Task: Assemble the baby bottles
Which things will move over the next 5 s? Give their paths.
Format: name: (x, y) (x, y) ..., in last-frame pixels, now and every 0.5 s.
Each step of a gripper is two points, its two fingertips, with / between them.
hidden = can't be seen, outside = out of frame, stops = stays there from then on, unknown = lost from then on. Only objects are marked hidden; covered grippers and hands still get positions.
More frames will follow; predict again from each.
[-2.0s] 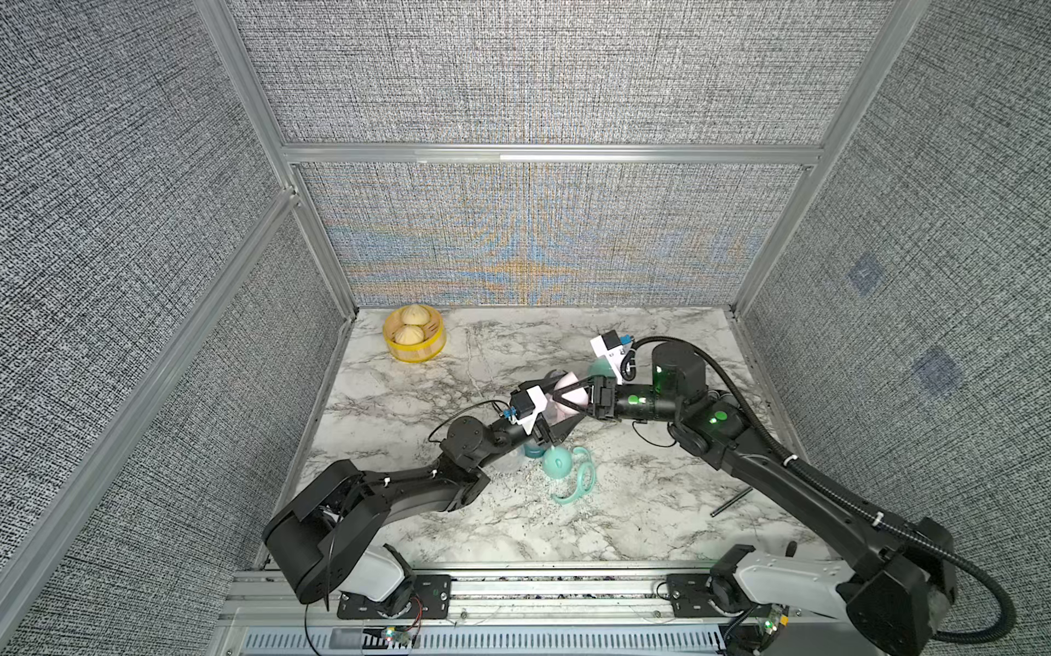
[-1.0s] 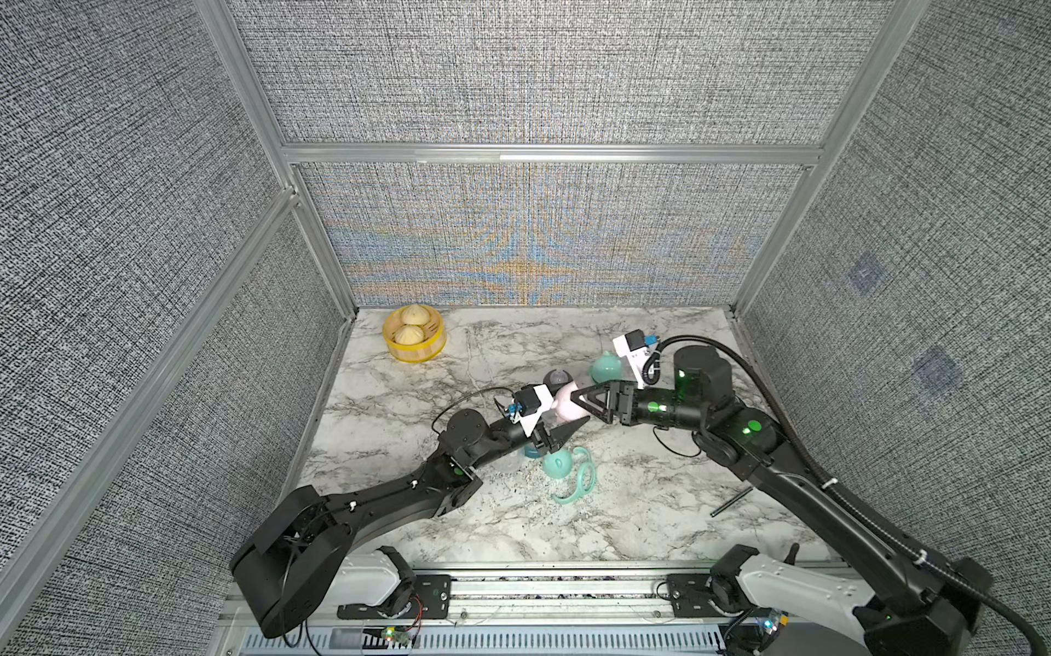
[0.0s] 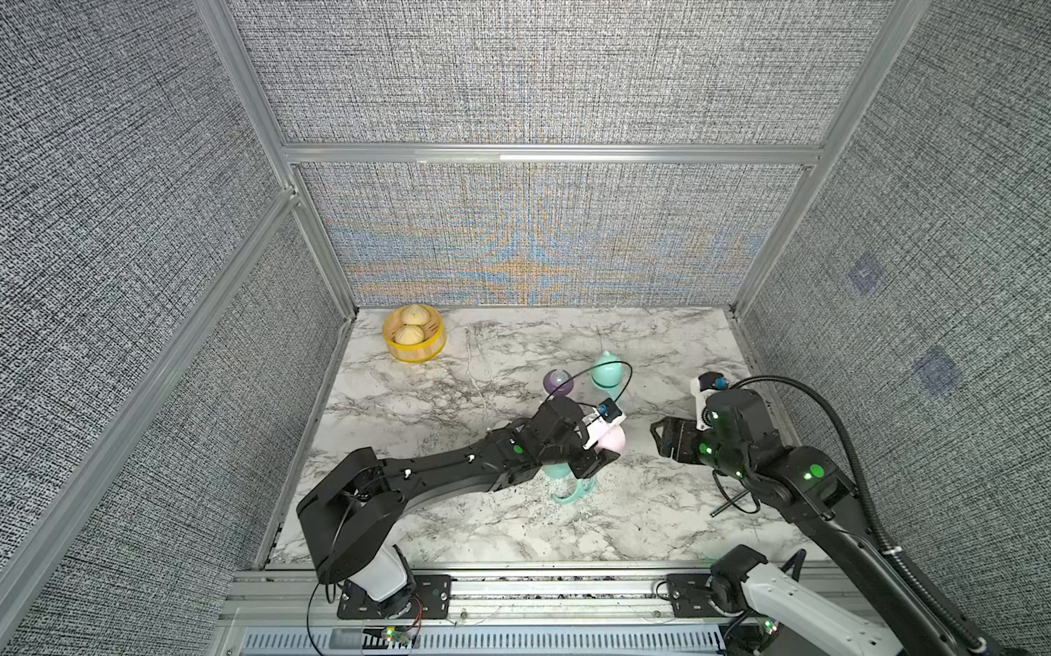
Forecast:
pink bottle cap: (609, 440) (631, 456) hidden hidden (614, 479) (614, 479) (614, 479) hidden hidden hidden hidden
robot's left gripper: (601, 431)/(617, 455) (615, 451)/(632, 475) (610, 465)/(625, 488) (606, 465)/(626, 494) (595, 443)/(624, 480) (565, 412)/(598, 444) (518, 397)/(556, 422) (491, 395)/(532, 413) (488, 397)/(529, 412) (485, 395)/(526, 410) (478, 397)/(519, 409)
robot's right gripper: (652, 427)/(687, 431) (672, 433)/(710, 438) (684, 438)/(723, 444) (678, 449)/(718, 452) (656, 466)/(693, 466) (633, 470)/(667, 470) (611, 474)/(645, 469) (601, 482)/(633, 474) (599, 483)/(628, 474) (597, 465)/(624, 457) (581, 412)/(607, 402)

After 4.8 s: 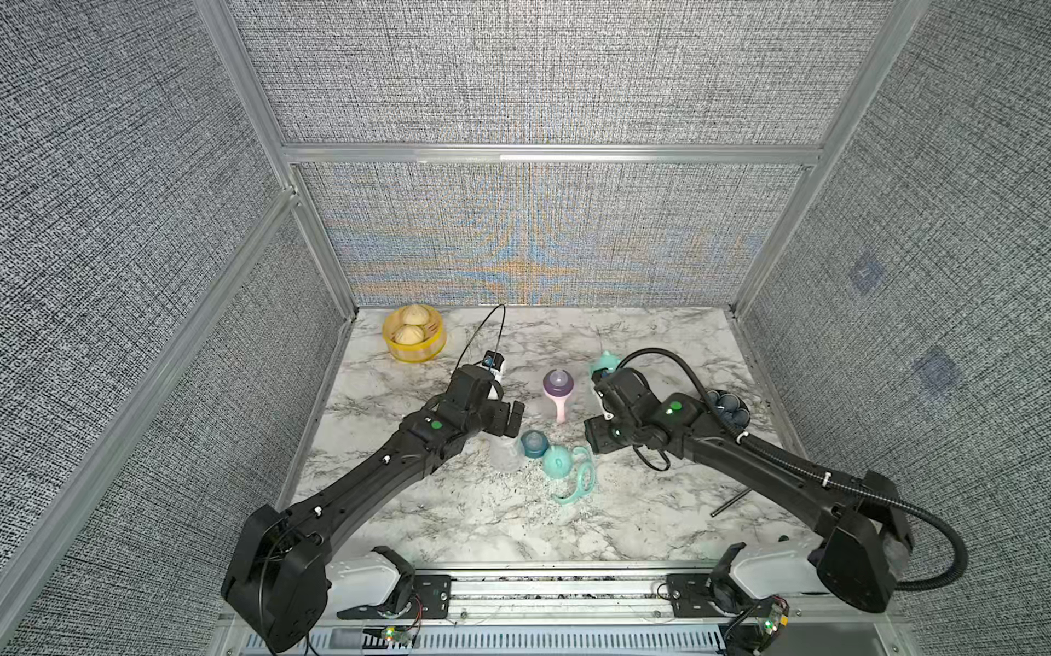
robot's right gripper: (588, 435)/(615, 426) (571, 391)/(596, 380) (555, 373)/(579, 360) (548, 379)/(570, 365) (546, 384)/(568, 370) stops

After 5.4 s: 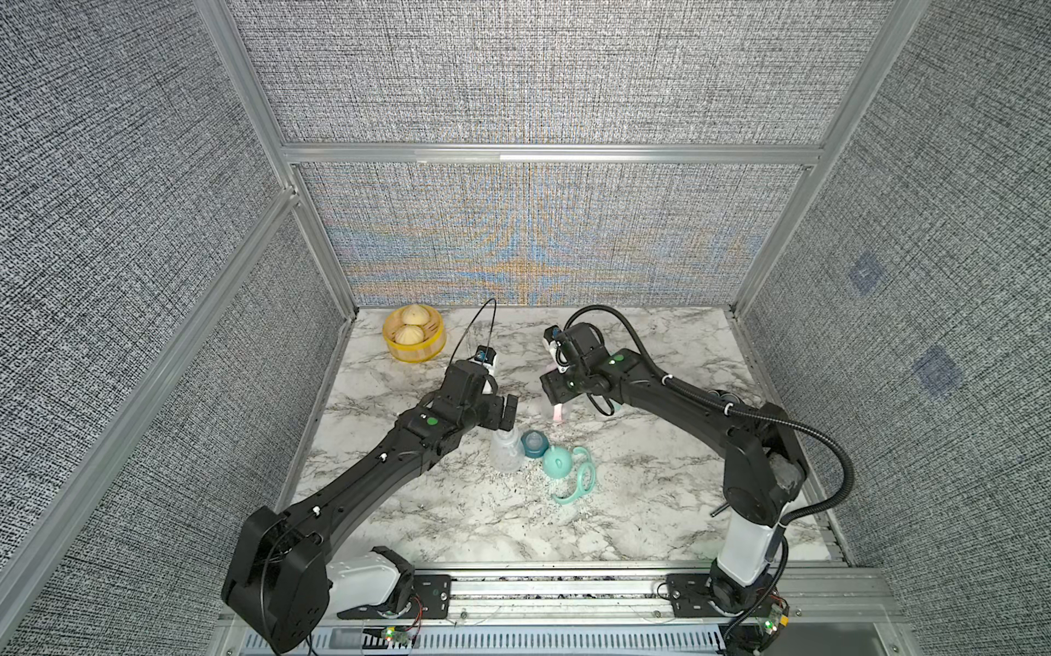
clear bottle body: (506, 448) (506, 448) (506, 448) (506, 448) hidden hidden hidden (561, 429) (555, 427) (555, 422) (560, 408)
robot's left gripper: (474, 390)/(516, 402) (466, 386)/(510, 394) (445, 385)/(489, 384) (435, 391)/(479, 385) (438, 394)/(481, 390) (447, 397)/(489, 397) (475, 392)/(512, 399) (522, 407)/(550, 433) (554, 411)/(576, 449) (562, 406)/(579, 437) (560, 404)/(578, 434)
robot's right gripper: (545, 386)/(571, 373) (542, 389)/(573, 369) (526, 447)/(551, 419) (497, 452)/(522, 427) (489, 450)/(512, 427) (492, 438)/(509, 422) (525, 425)/(545, 409) (562, 404)/(583, 393) (548, 403)/(567, 391) (548, 406)/(566, 394) (563, 411)/(591, 394)

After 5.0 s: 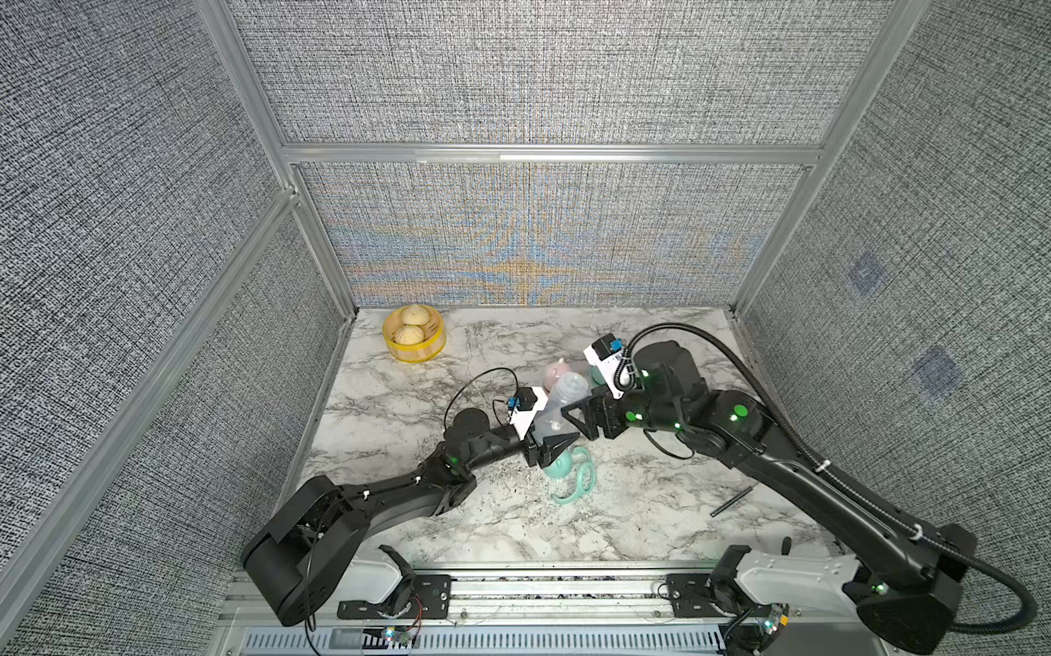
clear bottle body: (560, 408) (544, 400) (536, 397) (533, 400) (533, 400) (534, 400) (535, 400) (535, 400) (535, 401) (539, 404) (546, 412)
teal handle ring: (578, 476) (578, 476) (578, 476) (580, 475) (593, 470) (599, 463) (598, 460) (594, 454) (589, 451) (590, 445) (598, 428)
robot's left gripper: (560, 404)/(578, 434) (541, 396)/(564, 422) (525, 392)/(552, 415) (524, 395)/(551, 420) (522, 397)/(548, 422) (527, 395)/(553, 420) (528, 396)/(554, 422) (528, 396)/(554, 422) (527, 395)/(552, 422) (529, 398)/(554, 425) (536, 409)/(559, 437)
robot's right gripper: (563, 411)/(591, 394) (589, 445)/(617, 429) (582, 485)/(603, 477) (574, 477)/(588, 473) (596, 462)/(609, 457) (594, 486)/(619, 481) (594, 496)/(614, 499) (584, 480)/(598, 484) (586, 481)/(594, 484) (596, 477)/(601, 478) (605, 461)/(610, 461)

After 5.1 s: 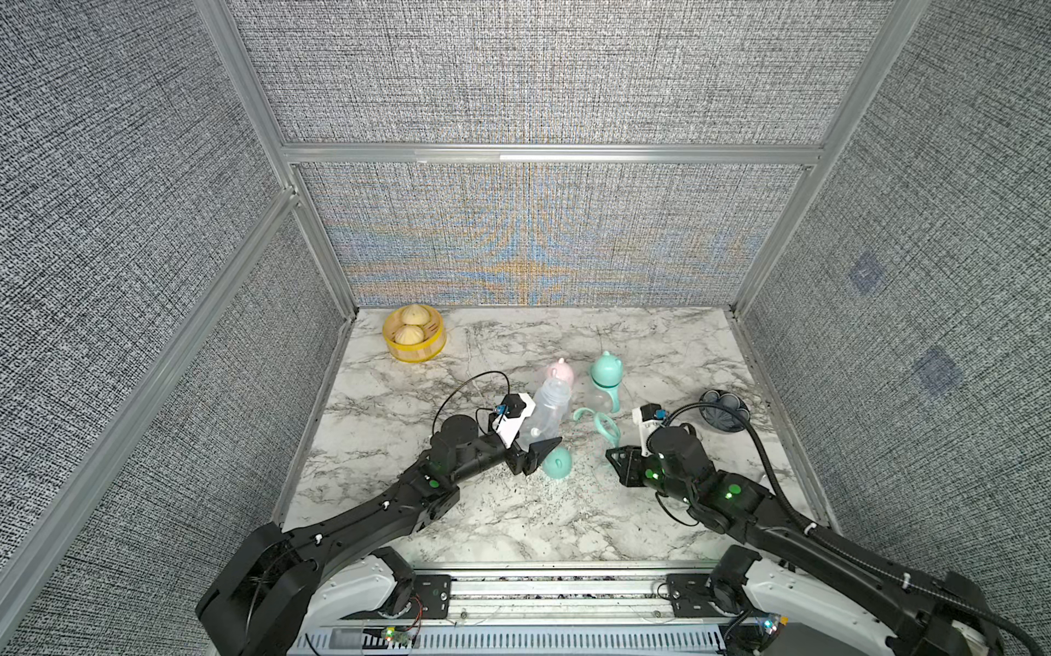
clear bottle body: (547, 413) (547, 419) (546, 419) (544, 416) (535, 411) (516, 400) (499, 390) stops
teal handle ring: (599, 425) (589, 388) (563, 373) (551, 392) (539, 396) (519, 385) (500, 374) stops
robot's left gripper: (538, 410)/(560, 438) (541, 414)/(561, 444) (540, 412)/(561, 441) (537, 409)/(559, 438) (532, 407)/(555, 435) (503, 394)/(533, 414) (483, 388)/(517, 405) (475, 381)/(510, 397) (476, 384)/(511, 400) stops
robot's right gripper: (607, 453)/(612, 453) (601, 406)/(607, 405) (576, 402)/(582, 399) (568, 419)/(573, 415) (558, 427)/(566, 421) (559, 440)/(587, 417) (537, 468)/(560, 443) (519, 464)/(540, 438) (515, 458)/(536, 433) (508, 474)/(525, 447) (509, 469)/(529, 443)

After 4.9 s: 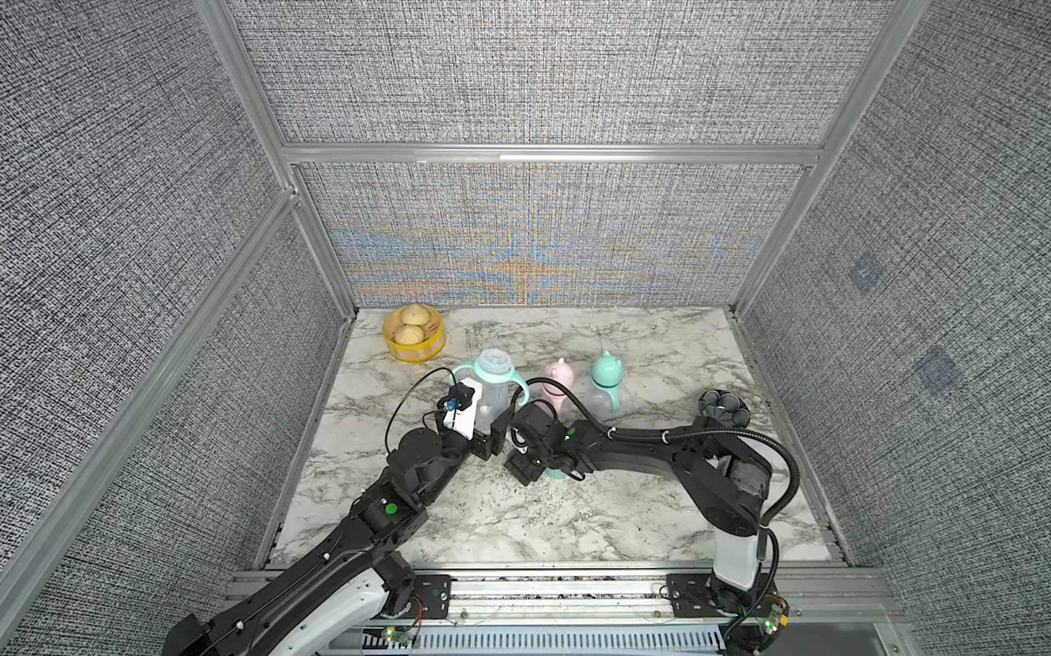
clear bottle body: (493, 389) (493, 390) (496, 392) (499, 394) (510, 403) (528, 418) (545, 433) (553, 441) stops
teal handle ring: (493, 372) (494, 375) (497, 377) (501, 380) (513, 388) (534, 403) (554, 418) (563, 427) stops
blue nipple collar: hidden hidden hidden hidden hidden hidden (573, 407) (570, 410) (564, 416) (556, 421) (566, 421)
robot's left gripper: (478, 388)/(512, 405) (479, 389)/(513, 407) (480, 389)/(514, 407) (483, 388)/(517, 407) (500, 395)/(531, 418) (528, 414)/(551, 443) (549, 423)/(567, 455) (554, 426)/(572, 460) (551, 429)/(569, 461) (537, 428)/(562, 456) (540, 418)/(569, 444)
robot's right gripper: (510, 468)/(529, 442) (507, 470)/(527, 446) (513, 470)/(529, 449) (525, 455)/(545, 438) (560, 434)/(582, 420) (582, 403)/(604, 391) (573, 407)/(592, 392) (559, 417)/(577, 401) (555, 422)/(574, 407) (540, 423)/(565, 414) (546, 414)/(578, 413)

